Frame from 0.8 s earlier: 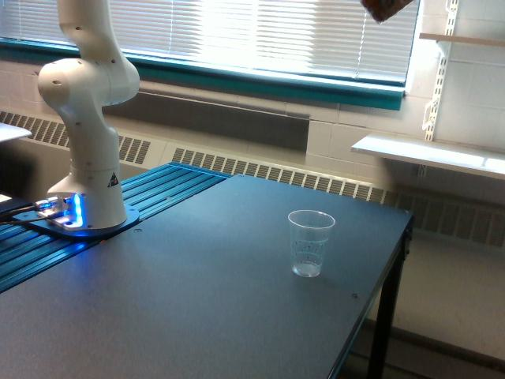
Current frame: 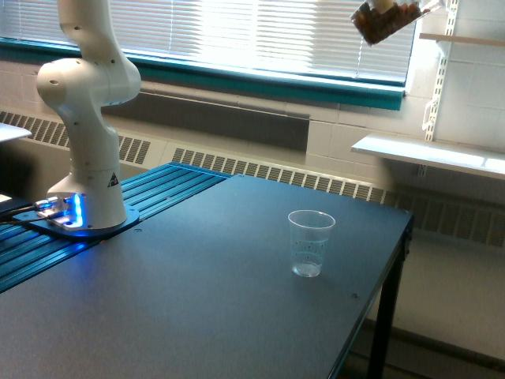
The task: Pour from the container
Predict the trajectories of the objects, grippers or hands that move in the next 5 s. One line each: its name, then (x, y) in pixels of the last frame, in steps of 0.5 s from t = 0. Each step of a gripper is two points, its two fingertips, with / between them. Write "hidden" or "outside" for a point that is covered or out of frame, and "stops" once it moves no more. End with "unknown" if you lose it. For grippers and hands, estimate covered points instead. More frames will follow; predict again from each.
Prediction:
clear plastic container: (392, 8) (366, 33) (341, 59) (318, 90) (302, 119) (293, 140) (285, 156) (277, 171) (274, 179) (276, 179) (274, 183)
brown beans: (383, 21) (357, 49) (331, 76) (308, 107) (291, 134) (282, 154) (274, 169) (266, 183) (265, 190) stops
white robot gripper: (384, 9)/(389, 2) (359, 37)/(365, 29) (334, 66)/(341, 57) (310, 97)/(318, 87) (294, 125)/(302, 116) (286, 146)/(294, 137) (279, 161)/(285, 152) (271, 175)/(277, 167) (269, 183)/(275, 174) (270, 183)/(276, 174) (267, 186)/(274, 178)

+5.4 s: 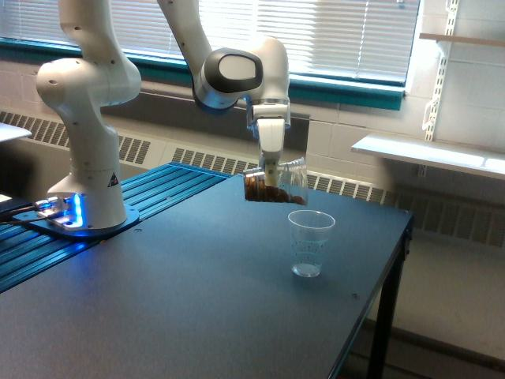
clear plastic container: (276, 182) (276, 182) (275, 184) (276, 185) (278, 186) (281, 185) (282, 185) (285, 184) stops
brown beans: (267, 193) (268, 192) (266, 193) (272, 200) (279, 208) (285, 219) (290, 226) (297, 238) (304, 250) (310, 257) (311, 259)
white robot gripper: (271, 186)/(276, 177) (271, 184)/(276, 175) (269, 185)/(275, 177) (271, 186)/(276, 177) (273, 186)/(278, 177) (276, 184)/(280, 176) (278, 183)/(282, 175) (282, 182)/(285, 174) (286, 181)/(288, 173) stops

